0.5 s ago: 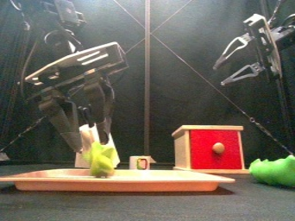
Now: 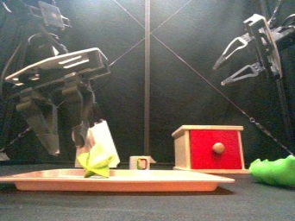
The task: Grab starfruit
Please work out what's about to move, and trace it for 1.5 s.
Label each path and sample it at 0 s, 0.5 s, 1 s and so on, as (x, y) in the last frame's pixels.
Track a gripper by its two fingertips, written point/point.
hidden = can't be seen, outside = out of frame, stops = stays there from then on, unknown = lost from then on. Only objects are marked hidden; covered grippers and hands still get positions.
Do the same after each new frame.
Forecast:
robot's left gripper: (66, 148)/(102, 134) (74, 144)/(112, 127) (91, 154)/(129, 142) (92, 166)/(131, 153)

